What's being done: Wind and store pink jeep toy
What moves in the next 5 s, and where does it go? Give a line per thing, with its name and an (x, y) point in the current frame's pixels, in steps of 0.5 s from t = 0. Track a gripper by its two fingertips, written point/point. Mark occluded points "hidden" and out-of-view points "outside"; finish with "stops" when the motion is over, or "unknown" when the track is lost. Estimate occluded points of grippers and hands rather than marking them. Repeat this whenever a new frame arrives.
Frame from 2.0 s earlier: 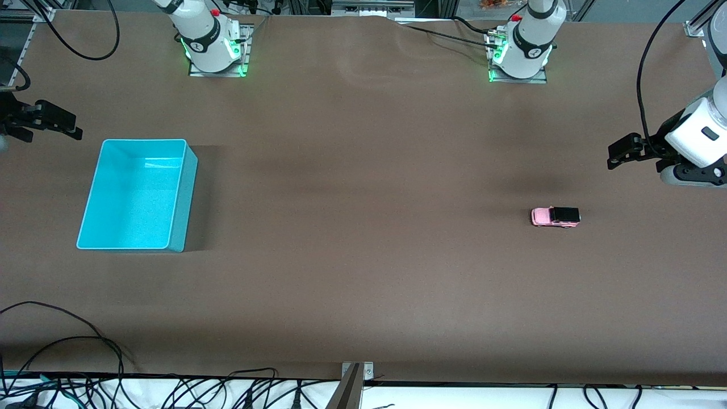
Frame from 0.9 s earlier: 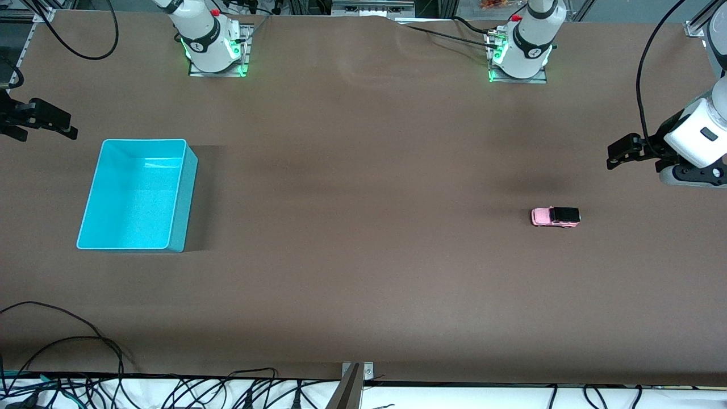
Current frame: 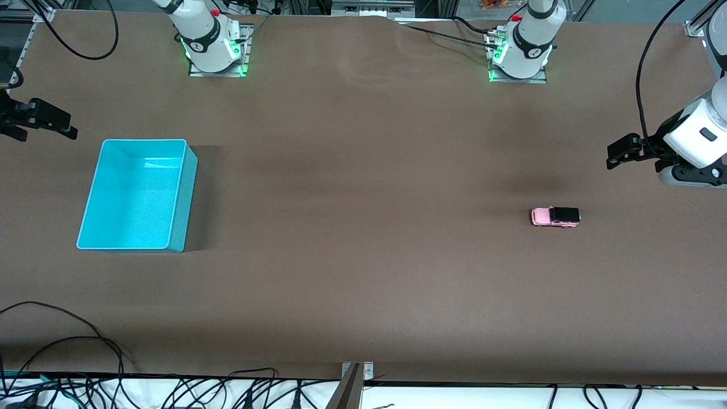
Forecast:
robot's left gripper: (610, 164)/(655, 167) (610, 164)/(655, 167) (610, 164)/(654, 167) (610, 164)/(654, 167) (610, 164)/(655, 167) (608, 170)/(651, 168) (606, 188)/(639, 168) (608, 214)/(622, 181) (591, 231)/(593, 198) (575, 231)/(573, 201) (566, 227)/(563, 198)

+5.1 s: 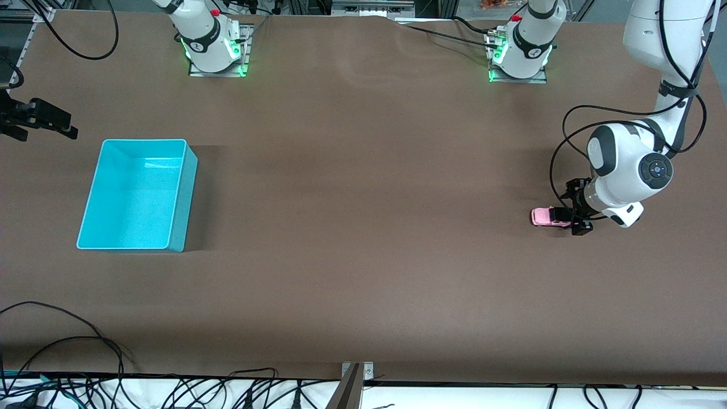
pink toy jeep: (556, 217) (556, 217) (539, 221) (521, 220) (512, 218) (526, 218) (553, 219) (562, 219) (551, 219) (522, 218) (481, 216)
robot's left gripper: (565, 228)/(562, 199) (559, 225)/(556, 209) (548, 231)/(544, 216) (517, 226)/(514, 210) (513, 225)/(510, 210) (528, 226)/(525, 211) (558, 228)/(556, 212) (565, 228)/(563, 210) (579, 229)/(579, 198) (604, 233)/(608, 199) (631, 240)/(651, 212)

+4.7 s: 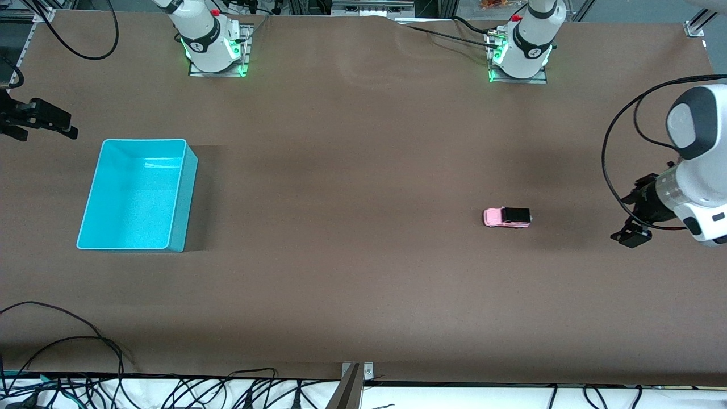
pink toy jeep: (508, 217) (462, 216) (409, 212) (357, 210) (314, 207) (289, 206) (277, 206) stops
robot's left gripper: (614, 237)/(624, 204) (635, 239)/(663, 217) (636, 228)/(675, 217) (628, 212)/(671, 210) (607, 180)/(649, 182) stops
robot's right gripper: (28, 136)/(74, 135) (28, 136)/(74, 135) (28, 136)/(74, 135) (28, 136)/(74, 135) (28, 136)/(74, 135) (31, 133)/(76, 132) (35, 134)/(80, 132) (56, 134)/(98, 132) (89, 149)/(125, 146) (156, 154)/(189, 159) (197, 163)/(221, 182)

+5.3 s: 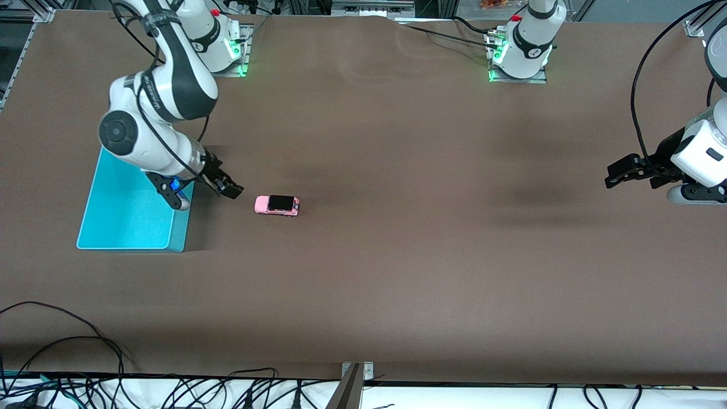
pink toy jeep: (277, 206) (277, 206) (277, 206) (277, 206) (277, 206) (275, 206) (266, 204) (244, 193) (216, 186) (190, 179) (158, 167)
robot's right gripper: (220, 166)/(239, 190) (247, 181)/(259, 210) (266, 190)/(269, 220) (270, 194)/(270, 224) (284, 188)/(284, 217) (284, 198)/(282, 215) (276, 197)/(273, 215) (252, 186)/(256, 206) (219, 177)/(227, 197) (187, 170)/(199, 189) (158, 153)/(173, 166)

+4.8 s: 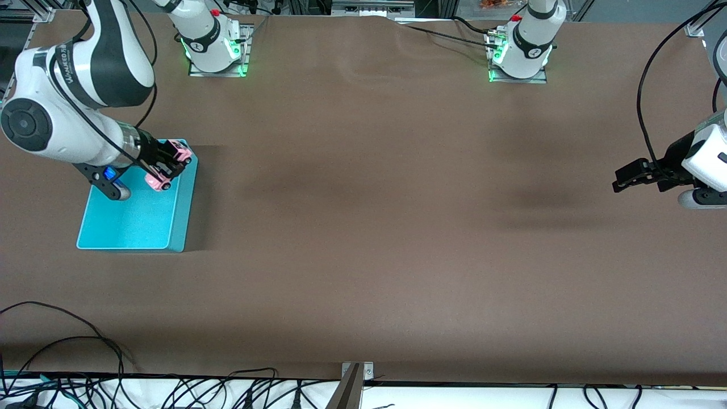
pink toy jeep: (168, 166) (143, 168) (136, 175) (139, 181) (141, 177) stops
robot's left gripper: (616, 188)/(658, 187) (616, 188)/(657, 187) (613, 189)/(654, 188) (613, 189)/(654, 188) (612, 189)/(653, 188) (612, 189)/(653, 188) (618, 183)/(661, 183) (617, 163)/(661, 165) (615, 164)/(659, 166) stops
robot's right gripper: (166, 150)/(181, 165) (136, 155)/(151, 166) (133, 163)/(147, 171) (135, 168)/(149, 175) (139, 164)/(152, 171) (134, 162)/(155, 173) (117, 154)/(141, 166) (96, 164)/(123, 175) (89, 167)/(123, 173) (93, 152)/(131, 161) (92, 145)/(134, 153)

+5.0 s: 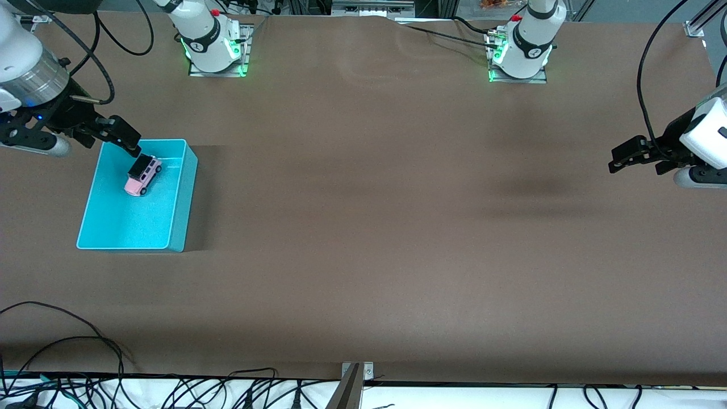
robot's right gripper: (92, 145)/(134, 153) (82, 143)/(128, 143) (57, 142)/(102, 145) stops

